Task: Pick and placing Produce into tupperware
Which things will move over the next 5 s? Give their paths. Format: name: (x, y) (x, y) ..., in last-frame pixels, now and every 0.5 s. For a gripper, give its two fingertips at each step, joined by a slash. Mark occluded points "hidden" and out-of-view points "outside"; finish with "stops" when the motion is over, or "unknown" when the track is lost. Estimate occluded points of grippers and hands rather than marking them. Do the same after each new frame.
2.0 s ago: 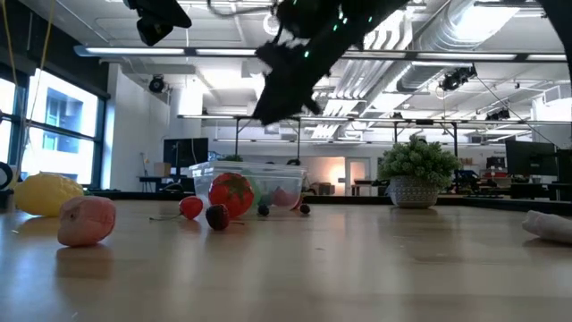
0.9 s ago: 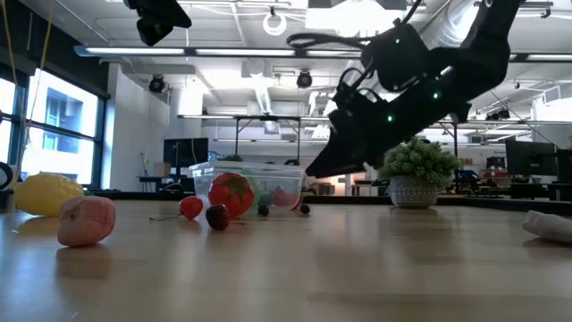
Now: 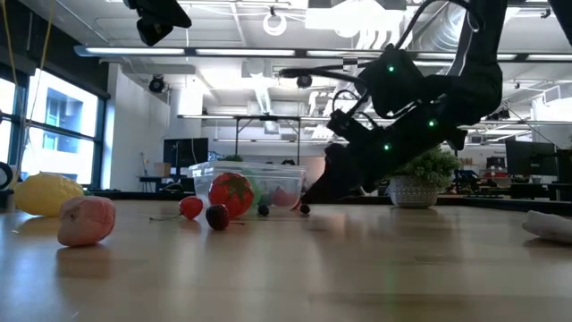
dark purple berry: (305, 209) (305, 209) (305, 209) (306, 209) (307, 209) (305, 196) (300, 130) (273, 112) (265, 170) (265, 190) (265, 198)
robot's right gripper: (302, 201)/(311, 202) (289, 212)/(300, 213) (297, 219)/(306, 219) (302, 225)/(311, 225) (306, 225)/(311, 226) (306, 220)/(309, 221) (293, 131)/(296, 134) (267, 111)/(270, 113) (256, 171)/(259, 173) (256, 176)/(262, 178) (255, 143)/(263, 147)

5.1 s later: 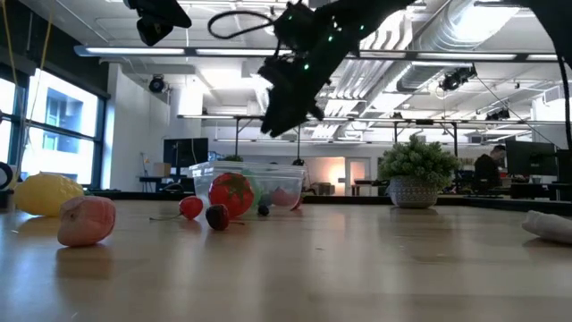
dark blue berry: (264, 210) (264, 210) (264, 210) (264, 210) (264, 210) (264, 210) (264, 210) (264, 210) (266, 181) (274, 106) (272, 122)
robot's right gripper: (262, 133)/(270, 137) (290, 103)/(296, 112) (290, 157)/(295, 158) (271, 187)/(278, 188) (264, 201)/(271, 202) (254, 209)/(262, 209) (256, 214)/(263, 214) (260, 217)/(264, 217) (261, 192)/(264, 193) (271, 91)/(274, 93) (264, 137)/(267, 139)

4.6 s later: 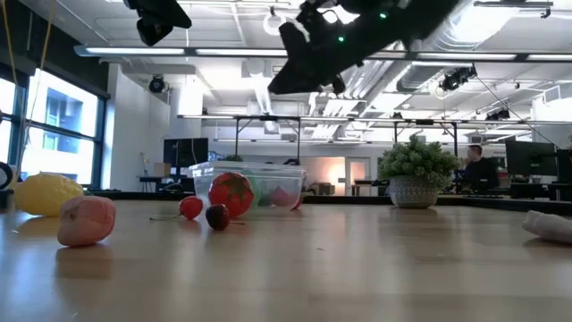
dark blue berry: (275, 89) (271, 130) (267, 172) (267, 187) (269, 195) (269, 198) (269, 198) (269, 198) (269, 198) (269, 198) hidden
robot's right gripper: (270, 88)/(273, 90) (261, 151)/(264, 152) (257, 174)/(262, 176) (254, 166)/(261, 169) (254, 59)/(261, 65) (273, 25)/(280, 34) (271, 85)/(273, 95) (226, 170)/(227, 175) (219, 195)/(222, 198) (220, 197)/(223, 199) (223, 202)/(224, 202)

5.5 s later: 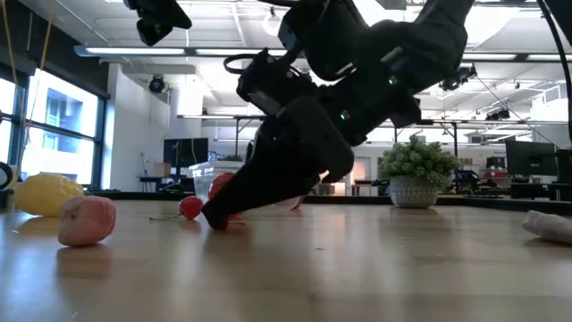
dark red cherry: (217, 217) (209, 216) (212, 216) (212, 209) (207, 171) (201, 133) (222, 125) (260, 136) (261, 164) (260, 184) (260, 193)
robot's right gripper: (210, 214)/(211, 211) (218, 224)/(218, 221) (217, 222)/(218, 221) (213, 216)/(214, 216) (214, 217)/(215, 217) (206, 194)/(208, 195) (230, 30)/(233, 33) (263, 124)/(266, 126) (254, 169)/(258, 170) (250, 168)/(256, 171) (243, 134)/(252, 142)

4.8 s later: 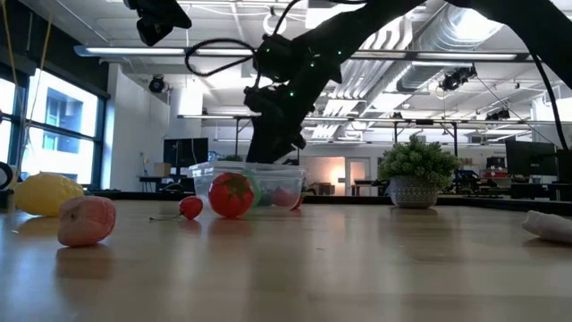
red tomato: (231, 195) (231, 195) (231, 195) (231, 195) (231, 195) (231, 195) (225, 195) (218, 194) (212, 193) (207, 188) (221, 115)
bright red cherry: (190, 207) (190, 207) (190, 207) (190, 207) (190, 207) (190, 207) (190, 207) (187, 207) (182, 207) stops
robot's right gripper: (247, 164)/(256, 169) (240, 87)/(249, 96) (261, 89)/(269, 100) (243, 152)/(258, 160) (235, 162)/(255, 173) (234, 168)/(252, 178) (212, 189)/(234, 196) (197, 200)/(221, 206) (197, 198)/(217, 203) (196, 195)/(214, 200) (195, 119)/(211, 131)

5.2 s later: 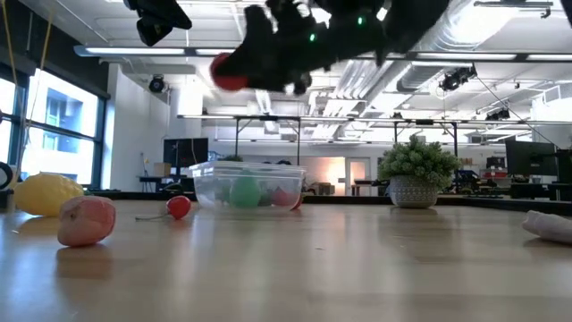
red tomato: (231, 72) (260, 123) (262, 162) (261, 175) (258, 183) (241, 188) (235, 188) (235, 188) (235, 188) hidden hidden
robot's right gripper: (217, 73)/(232, 85) (260, 122)/(273, 130) (252, 173)/(265, 178) (246, 167)/(259, 173) (243, 163)/(258, 172) (230, 85)/(239, 101) (206, 73)/(222, 89) (189, 153)/(205, 163) (164, 198)/(185, 200) (173, 206)/(191, 207) (174, 214)/(190, 215)

